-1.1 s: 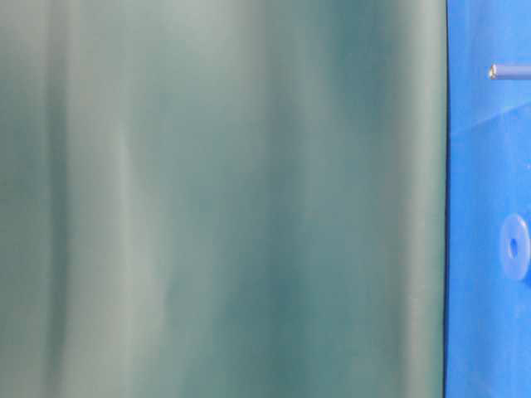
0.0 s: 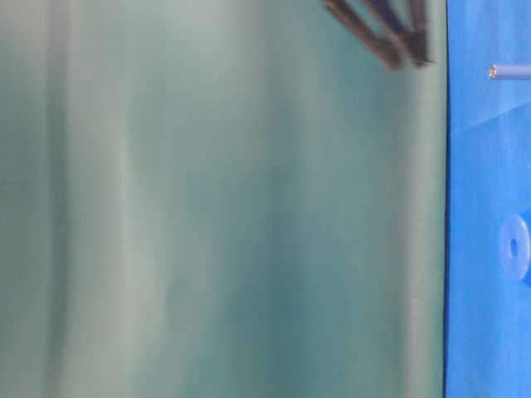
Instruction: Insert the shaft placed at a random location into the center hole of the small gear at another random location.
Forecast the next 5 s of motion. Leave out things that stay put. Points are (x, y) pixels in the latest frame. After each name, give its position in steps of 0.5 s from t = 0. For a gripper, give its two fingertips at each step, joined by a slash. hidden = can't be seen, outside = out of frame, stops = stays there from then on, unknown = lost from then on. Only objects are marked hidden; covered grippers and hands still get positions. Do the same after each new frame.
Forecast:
light blue shaft with metal tip: (523, 72) (523, 72) (521, 71) (501, 73) (444, 71) (440, 149) (441, 235) (454, 242) (476, 244) (467, 247) (457, 253)
black robot gripper: (425, 64)/(395, 66) (510, 85)/(477, 79) (498, 83)/(489, 83) (475, 85)/(466, 84) (419, 83)/(411, 82) (414, 161)/(407, 160) (415, 249)/(409, 247) (430, 258)/(423, 255) (451, 263)/(444, 260) (441, 264)/(435, 261) (432, 270)/(425, 267)

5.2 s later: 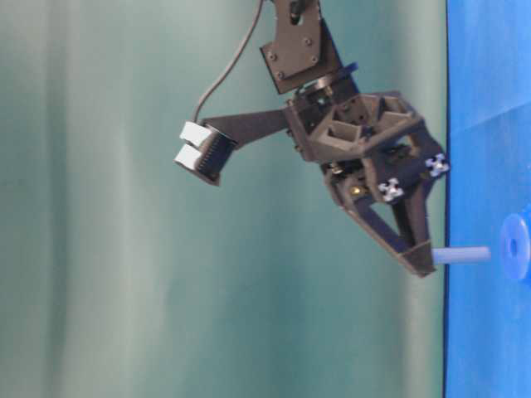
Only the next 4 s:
light blue shaft with metal tip: (453, 255) (508, 250) (528, 248) stops
black robot gripper: (428, 272)/(421, 269) (485, 269)/(478, 265) (511, 268)/(504, 265) (511, 268)/(504, 265) (514, 269)/(491, 258) (435, 253)/(409, 238) (366, 212)/(348, 202) (347, 161)/(332, 156) (328, 109)/(316, 110)

